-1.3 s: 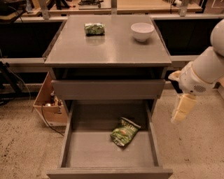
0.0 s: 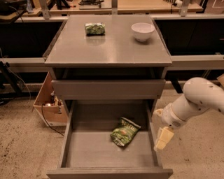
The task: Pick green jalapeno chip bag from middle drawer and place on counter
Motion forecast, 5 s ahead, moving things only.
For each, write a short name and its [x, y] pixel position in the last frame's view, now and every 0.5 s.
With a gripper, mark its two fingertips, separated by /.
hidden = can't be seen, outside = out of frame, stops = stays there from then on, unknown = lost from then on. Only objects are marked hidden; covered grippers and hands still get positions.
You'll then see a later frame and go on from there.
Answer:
green jalapeno chip bag: [125, 132] [125, 132] [125, 132] [125, 132] [125, 132] [124, 132] [123, 131] [125, 135] [130, 132] [135, 122] [135, 116]
robot gripper: [156, 150]/[154, 112] [149, 148]/[148, 115] [143, 146]/[143, 117] [135, 144]/[137, 119] [131, 143]/[134, 120] [128, 141]/[132, 123] [128, 136]/[130, 127] [132, 137]/[133, 130] [138, 134]/[138, 128] [144, 124]/[145, 118] [145, 118]/[146, 111]

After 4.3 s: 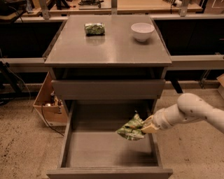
green jalapeno chip bag: [133, 128] [136, 115] [133, 116] [127, 97] [122, 71] [119, 52] [119, 44] [125, 41] [129, 41] [132, 44] [133, 43]
robot gripper: [142, 130]/[142, 124] [146, 118]/[147, 111] [143, 118]/[144, 111] [138, 100]/[139, 91] [133, 74]/[135, 65] [130, 56]/[132, 45] [131, 49]/[133, 38] [135, 45]/[137, 35] [138, 44]/[140, 35] [141, 47]/[143, 38] [141, 48]/[144, 39]

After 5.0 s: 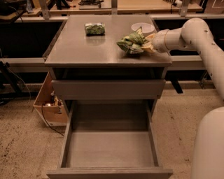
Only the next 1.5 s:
robot gripper: [141, 48]/[144, 39] [138, 54]/[147, 29] [139, 54]/[153, 16] [150, 46]/[169, 5]

